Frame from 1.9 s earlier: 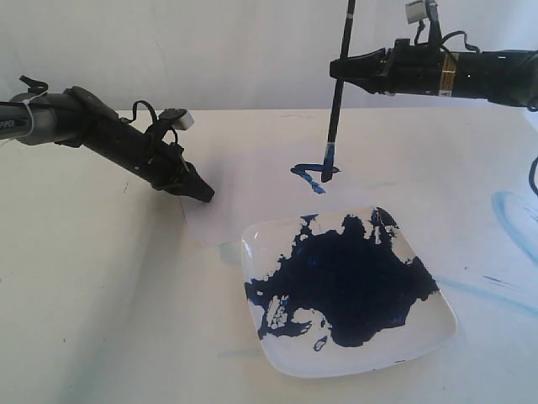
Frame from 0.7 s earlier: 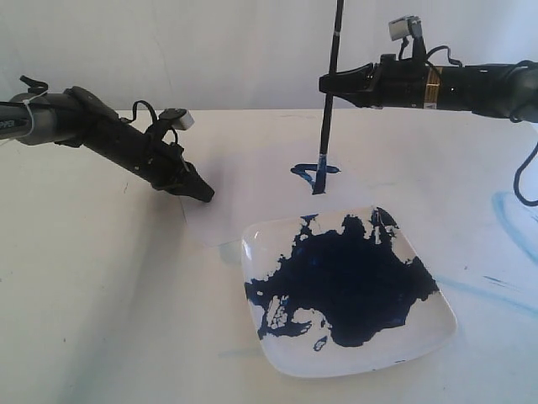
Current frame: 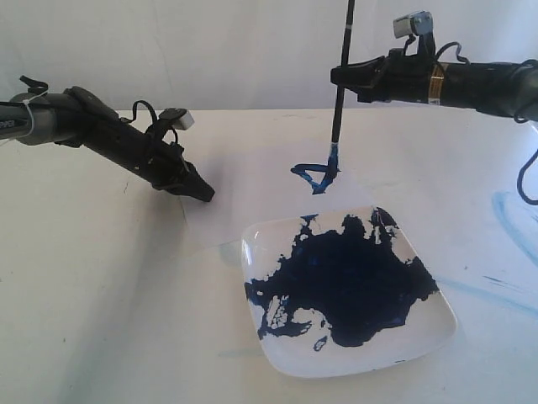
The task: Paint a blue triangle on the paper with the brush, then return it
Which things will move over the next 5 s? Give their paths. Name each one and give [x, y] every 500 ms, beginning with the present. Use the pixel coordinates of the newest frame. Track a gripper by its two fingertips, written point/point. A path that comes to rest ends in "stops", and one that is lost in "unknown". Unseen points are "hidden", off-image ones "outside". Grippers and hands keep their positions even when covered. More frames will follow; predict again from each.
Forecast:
black paintbrush: [340, 88] [348, 79] [322, 69] [295, 45] [326, 45] [336, 57] [324, 73] [328, 86] [329, 88] stops
robot's right gripper: [330, 74]/[334, 72] [337, 67]/[341, 64] [311, 53]/[314, 51] [281, 33]/[287, 30] [320, 23]/[327, 22] [335, 31]/[343, 31] [325, 53]/[333, 54] [327, 66]/[335, 67] [326, 74]/[334, 76] [325, 81]/[333, 82] [325, 80]/[333, 82]

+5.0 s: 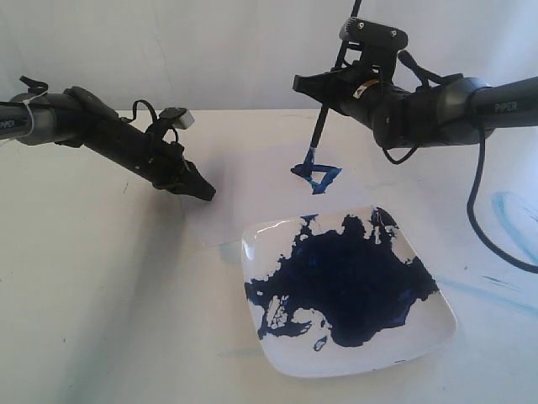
black paintbrush: [330, 90] [330, 90] [330, 88] [332, 84] [338, 75] [344, 67] [378, 73] [419, 92] [436, 123] [460, 140] [445, 179]
robot's left gripper: [214, 198]/[215, 198] [214, 197]/[215, 198] [214, 197]/[216, 197] [214, 197]/[216, 197] [215, 197]/[216, 197] [215, 197]/[216, 197] [214, 178]/[216, 178] [216, 113]/[217, 113] [153, 112]/[154, 112] [106, 166]/[108, 166] [102, 196]/[104, 197]
robot's right gripper: [325, 81]/[333, 82] [325, 82]/[333, 84] [325, 80]/[333, 81] [325, 78]/[333, 79] [325, 80]/[333, 81] [336, 63]/[344, 64] [373, 47]/[382, 48] [420, 63]/[429, 68] [428, 124]/[436, 131] [473, 106]/[481, 113] [446, 162]/[453, 170]

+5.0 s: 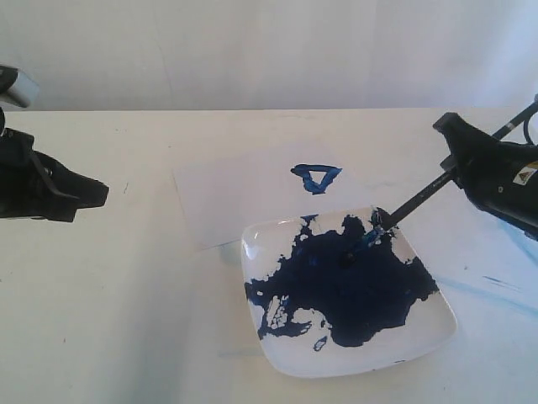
black paintbrush: [446, 178] [440, 182] [433, 201] [429, 210] [431, 205] [419, 226] [415, 236] [411, 241] [407, 245] stops
robot's right gripper: [446, 162]/[453, 169] [444, 167]/[450, 175] [436, 183]/[440, 192] [433, 202]/[437, 211] [433, 192]/[437, 202] [424, 215]/[427, 224] [424, 226]/[427, 235] [417, 228]/[422, 244] [412, 220]/[424, 255] [425, 205]/[447, 237] [465, 190]/[465, 190]

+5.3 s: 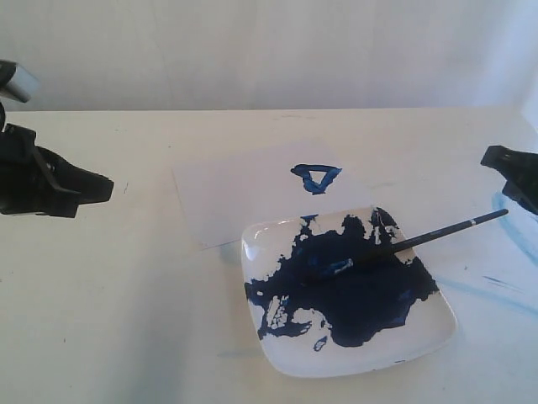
robot's left gripper: [107, 191]/[110, 192] [107, 191]/[110, 192] [29, 113]/[33, 115] outside outside outside outside outside outside stops
robot's right gripper: [503, 186]/[503, 186] [504, 186]/[504, 186] [504, 186]/[504, 186] [504, 186]/[504, 186] [504, 186]/[504, 186] [504, 185]/[504, 185] [503, 185]/[503, 185] [503, 185]/[503, 185] [503, 185]/[503, 185] [502, 185]/[502, 185] [522, 146]/[522, 146]

